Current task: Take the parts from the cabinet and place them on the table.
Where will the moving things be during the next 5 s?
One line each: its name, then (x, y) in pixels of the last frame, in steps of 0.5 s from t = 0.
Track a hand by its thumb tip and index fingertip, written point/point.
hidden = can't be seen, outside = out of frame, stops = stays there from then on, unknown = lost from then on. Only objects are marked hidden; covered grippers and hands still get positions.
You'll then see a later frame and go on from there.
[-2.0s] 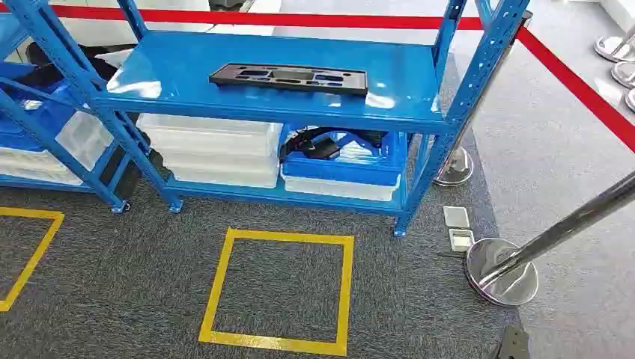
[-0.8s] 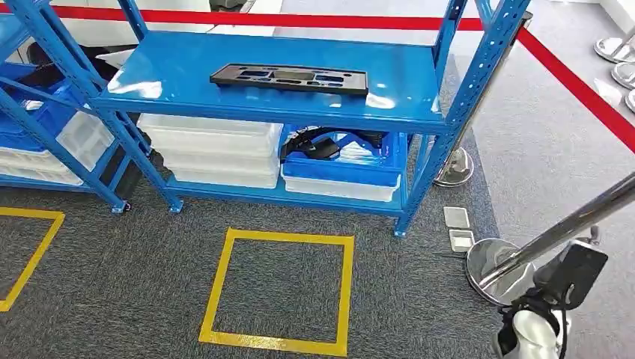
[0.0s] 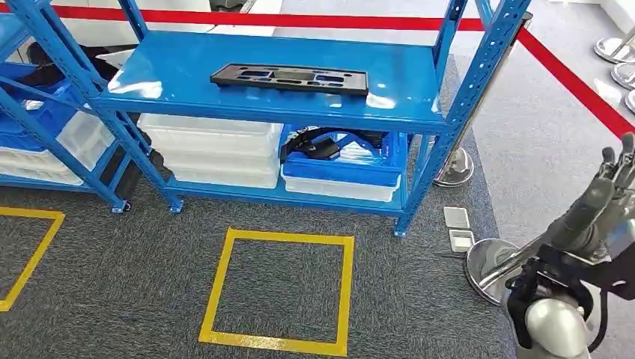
black license plate holder: (290, 78) (290, 78) (290, 78) (290, 78) (290, 78) (290, 78) (300, 81) (273, 85) (286, 93) (277, 103) (299, 109)
right robot hand: (602, 181)/(629, 136) (495, 168)/(551, 92) (437, 189)/(489, 107) (432, 193)/(484, 111) (427, 197)/(479, 116) (423, 200)/(474, 120) (424, 206)/(477, 123) (417, 201)/(467, 119) (417, 202)/(468, 118) (417, 200)/(468, 117) (427, 202)/(481, 120)

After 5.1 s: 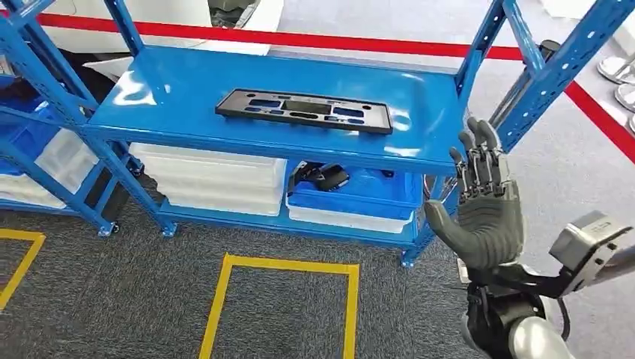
black license plate holder: (305, 110) (291, 121) (306, 131) (302, 142) (296, 152) (303, 162) (309, 172) (301, 184) (317, 197) (321, 210) (320, 223)
right robot hand: (430, 202)/(484, 121) (424, 198)/(478, 118) (428, 201)/(481, 119) (422, 199)/(473, 116) (420, 200)/(472, 117) (428, 205)/(483, 122) (423, 203)/(477, 120) (424, 202)/(478, 120) (431, 204)/(486, 122) stops

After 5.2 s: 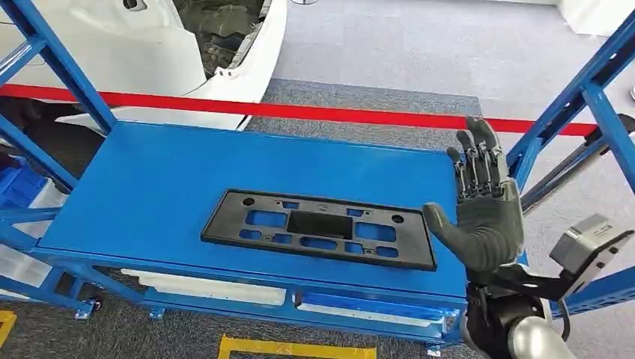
right robot hand: (429, 206)/(482, 120) (410, 226)/(448, 144) (383, 256)/(395, 178) (351, 286)/(346, 221) (355, 291)/(356, 229) (371, 283)/(374, 223) (383, 274)/(386, 217) (384, 266)/(388, 211) (386, 258)/(390, 205) (379, 255)/(381, 204) (373, 252)/(370, 206)

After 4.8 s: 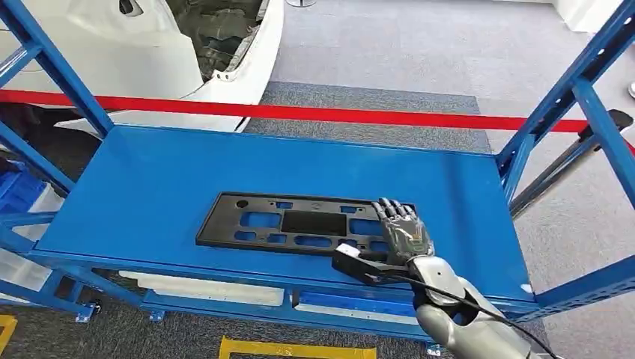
black license plate holder: (314, 227) (314, 227) (314, 220) (317, 218) (317, 214) (319, 203) (321, 191) (317, 191) (309, 193) stops
right robot hand: (373, 254)/(374, 203) (372, 249)/(364, 211) (373, 242)/(370, 221) (373, 243)/(371, 225) (376, 242)/(371, 225) (382, 234)/(377, 217) (391, 227)/(385, 208) (392, 228)/(385, 210) (387, 229)/(380, 210) stops

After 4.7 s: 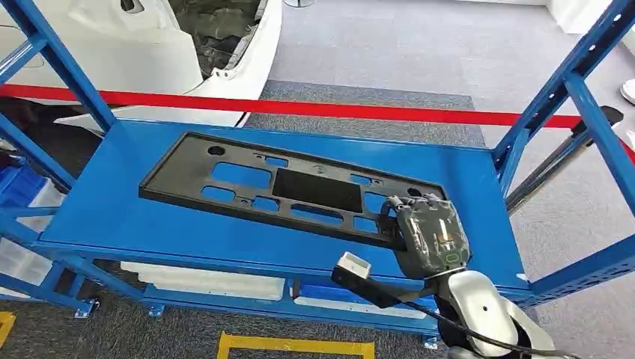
black license plate holder: (310, 193) (302, 193) (309, 194) (304, 191) (299, 188) (302, 188) (310, 188) (308, 186) (303, 183) (309, 182) (300, 185)

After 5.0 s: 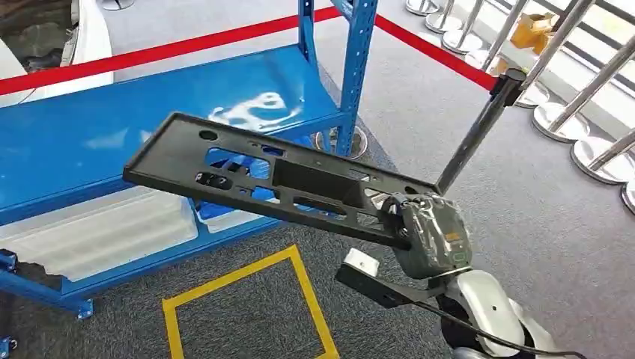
black license plate holder: (300, 185) (315, 181) (311, 177) (310, 176) (313, 176) (329, 177) (325, 172) (322, 168) (315, 166) (308, 165) (303, 163)
right robot hand: (389, 228)/(383, 208) (401, 231)/(395, 211) (399, 229)/(393, 210) (399, 228)/(393, 208) (402, 228)/(396, 208) (415, 232)/(410, 212) (414, 227)/(408, 208) (413, 222)/(407, 203) (408, 220)/(402, 201) (402, 218)/(396, 199) (400, 216)/(394, 197)

